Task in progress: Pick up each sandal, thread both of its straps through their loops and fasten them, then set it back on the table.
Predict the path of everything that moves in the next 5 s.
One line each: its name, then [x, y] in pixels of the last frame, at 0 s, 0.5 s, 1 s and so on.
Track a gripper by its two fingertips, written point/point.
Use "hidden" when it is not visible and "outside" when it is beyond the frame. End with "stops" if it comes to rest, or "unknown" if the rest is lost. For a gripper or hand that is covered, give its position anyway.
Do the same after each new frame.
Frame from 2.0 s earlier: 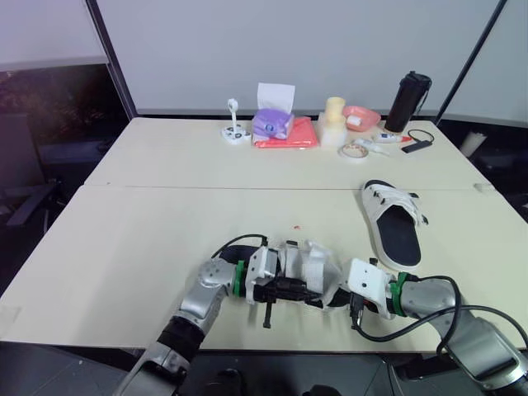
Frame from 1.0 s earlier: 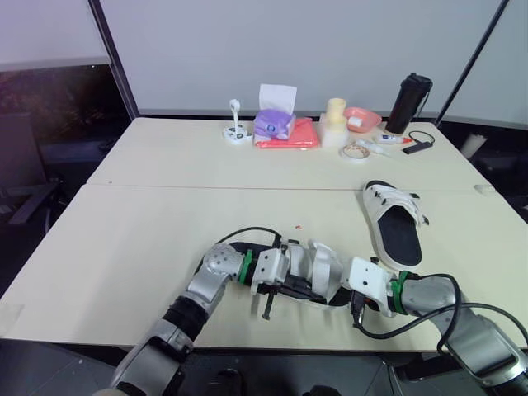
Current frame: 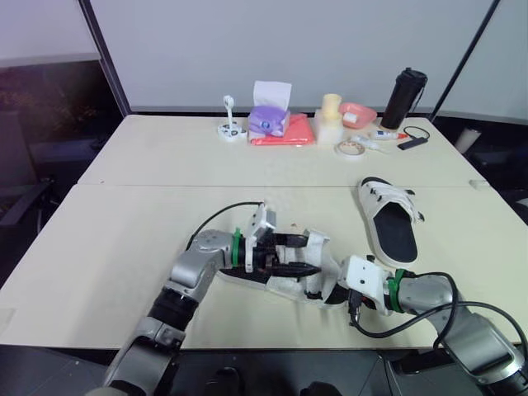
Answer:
left gripper: [321, 270]/[317, 243] [325, 266]/[323, 263] [325, 280]/[323, 276] [330, 283]/[328, 280] [328, 286]/[326, 283] [329, 289]/[327, 286] [329, 294]/[328, 290] [325, 303]/[323, 300] [322, 310]/[320, 304] [321, 306]/[318, 284] [320, 301]/[316, 264]

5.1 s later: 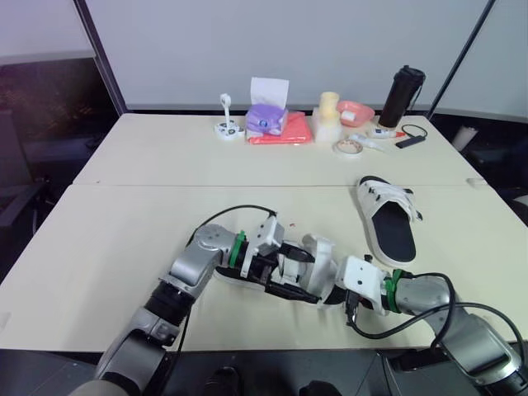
left gripper: [320, 300]/[315, 260] [281, 328]/[284, 288] [300, 337]/[299, 298] [308, 323]/[308, 302] [315, 310]/[317, 306] [309, 318]/[309, 315] [276, 367]/[273, 361] [246, 301]/[245, 297] [268, 316]/[280, 280] [284, 329]/[301, 285] [315, 289]/[293, 320]

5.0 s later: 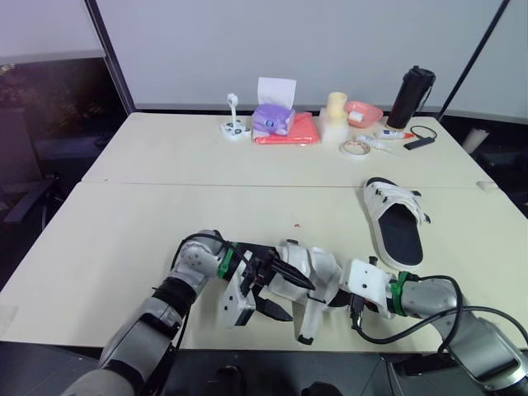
white sandal with black insole: [285, 273] [285, 273] [285, 273] [285, 273] [285, 273] [285, 273] [286, 270] [286, 267] [285, 266] [282, 265] [277, 265]
left gripper: [315, 289]/[293, 320] [266, 332]/[281, 287] [305, 351]/[307, 313] [313, 342]/[307, 308] [325, 338]/[318, 312] [323, 312]/[319, 303] [326, 272]/[324, 270] [333, 238]/[330, 237] [318, 246]/[313, 239] [295, 266]/[290, 251] [307, 238]/[305, 225]
right gripper: [328, 290]/[329, 299] [328, 290]/[329, 299] [328, 291]/[329, 300] [328, 291]/[330, 300] [328, 291]/[330, 300] [328, 291]/[330, 300] [327, 290]/[329, 299] [325, 288]/[327, 297] [324, 288]/[325, 297] [321, 286]/[323, 296] [317, 285]/[318, 294]

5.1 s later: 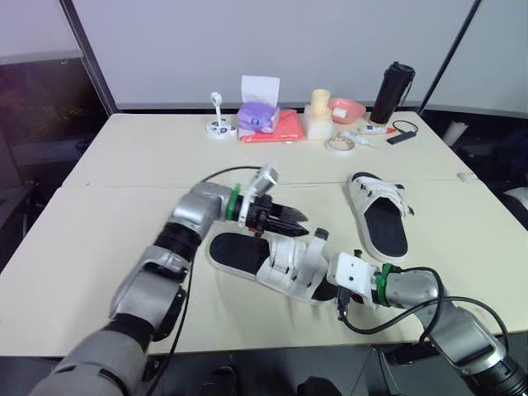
white sandal with black insole: [276, 265] [276, 265] [276, 265] [276, 265] [276, 265] [277, 261] [280, 258] [285, 259] [286, 260] [283, 260] [277, 259]
left gripper: [309, 233]/[309, 219] [327, 234]/[323, 221] [332, 235]/[327, 222] [337, 242]/[333, 232] [338, 238]/[335, 234] [330, 230]/[328, 227] [329, 222]/[327, 220] [331, 229]/[328, 227] [330, 238]/[326, 228] [318, 231]/[311, 212] [298, 201]/[287, 186]

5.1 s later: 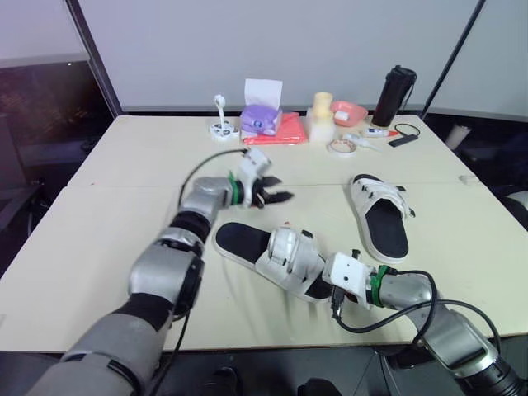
white sandal with black insole: [276, 259] [277, 259] [280, 259] [286, 260] [291, 262] [295, 263] [298, 262] [299, 260] [275, 207] [260, 195] [250, 193]
left gripper: [294, 195]/[282, 181] [278, 205]/[272, 189] [266, 246]/[276, 224] [273, 248]/[282, 223] [282, 253]/[292, 227] [292, 257]/[301, 232] [303, 257]/[311, 240] [316, 253]/[321, 250] [293, 187]/[291, 183] [273, 168]/[269, 164] [259, 162]/[252, 158]
right gripper: [312, 282]/[314, 291] [312, 282]/[314, 291] [317, 284]/[319, 292] [333, 289]/[335, 294] [336, 282]/[337, 287] [338, 276]/[340, 279] [338, 272]/[340, 276] [337, 271]/[338, 275] [332, 269]/[333, 273] [330, 269]/[331, 272] [328, 269]/[329, 272]

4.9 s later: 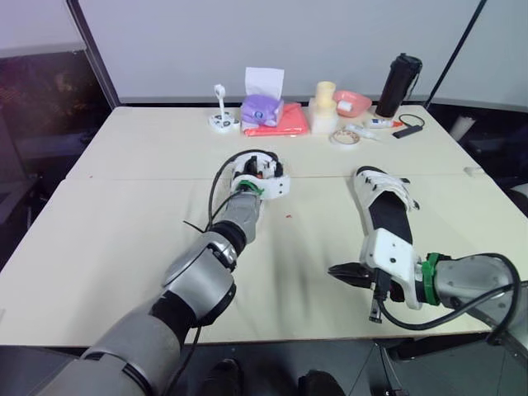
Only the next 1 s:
left gripper: [258, 163]/[253, 159] [263, 161]/[247, 152] [264, 164]/[245, 152]

